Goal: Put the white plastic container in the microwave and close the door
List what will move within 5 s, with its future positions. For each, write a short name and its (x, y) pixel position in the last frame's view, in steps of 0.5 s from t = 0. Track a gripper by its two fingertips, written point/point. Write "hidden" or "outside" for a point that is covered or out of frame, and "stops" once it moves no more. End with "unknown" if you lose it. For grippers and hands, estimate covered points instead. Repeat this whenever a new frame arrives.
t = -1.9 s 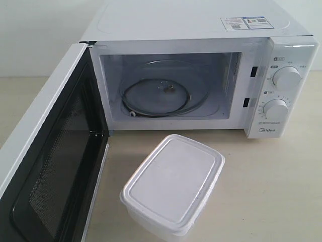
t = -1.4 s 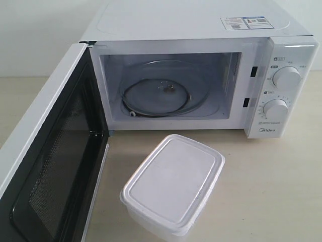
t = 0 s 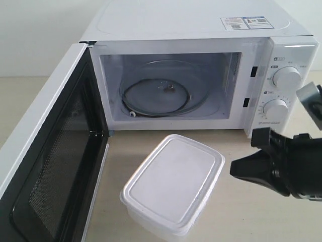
white plastic container: (173, 187) (173, 187) (173, 187) (173, 187) (173, 187) (170, 187) (162, 189) (176, 174) (195, 150) (218, 109) (205, 120)
robot's right gripper: (231, 165)/(232, 165) (218, 198)/(218, 198) (214, 200)/(229, 210) (211, 186)/(230, 201) (207, 180)/(226, 194) (191, 186)/(211, 198) (196, 185)/(201, 188) (207, 166)/(212, 168) (232, 152)/(236, 155) (262, 110)/(265, 115) (237, 134)/(241, 138)

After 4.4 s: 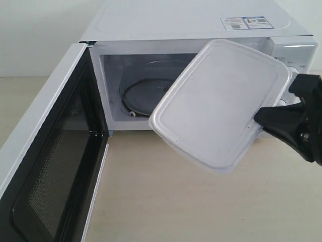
white plastic container: (220, 106) (207, 118) (194, 129) (184, 129) (175, 120) (166, 111) (163, 96) (164, 88) stops
robot's right gripper: (260, 113)/(263, 118) (243, 127)/(247, 132) (227, 145)/(231, 149) (212, 159)/(215, 163) (186, 146)/(188, 150) (175, 126)/(177, 130) (170, 104)/(172, 108) (169, 102)/(170, 106) (170, 87)/(173, 100) (159, 94)/(167, 104) (154, 108)/(154, 108)

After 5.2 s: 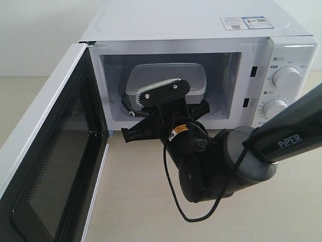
robot's right gripper: (153, 102)/(153, 102) (169, 107)/(169, 107) (168, 99)/(168, 99) (157, 115)/(157, 115) (157, 167)/(157, 167) (150, 179)/(150, 179) (159, 178)/(159, 178) (192, 195)/(192, 194) (198, 175)/(198, 175) (261, 156)/(261, 156) outside

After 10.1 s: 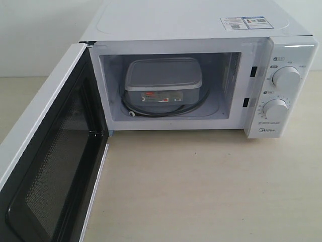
microwave door: (52, 159) (52, 159) (52, 159) (52, 159) (52, 159) (52, 159) (85, 165) (151, 146) (177, 105) (178, 101) (175, 110)
robot's left gripper: outside outside outside outside outside outside (58, 160)/(59, 163) (116, 121)/(117, 123) (129, 87)/(130, 89) (115, 64)/(116, 65) (47, 70)/(48, 73)

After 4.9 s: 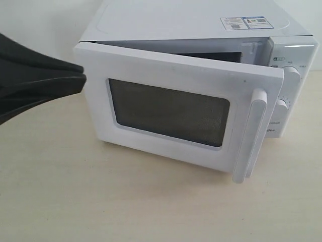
microwave door: (176, 109) (175, 110) (175, 110) (175, 110) (175, 110) (175, 110) (175, 110) (175, 110) (175, 110) (176, 106) (178, 100)
robot's left gripper: (62, 62)/(64, 64) outside outside outside outside outside outside outside outside stops
robot's right gripper: outside outside outside outside (250, 162)/(250, 162) (228, 123)/(229, 123) (231, 100)/(232, 100) (179, 125)/(180, 125) (206, 112)/(206, 112) (235, 89)/(236, 89) (234, 72)/(234, 73)

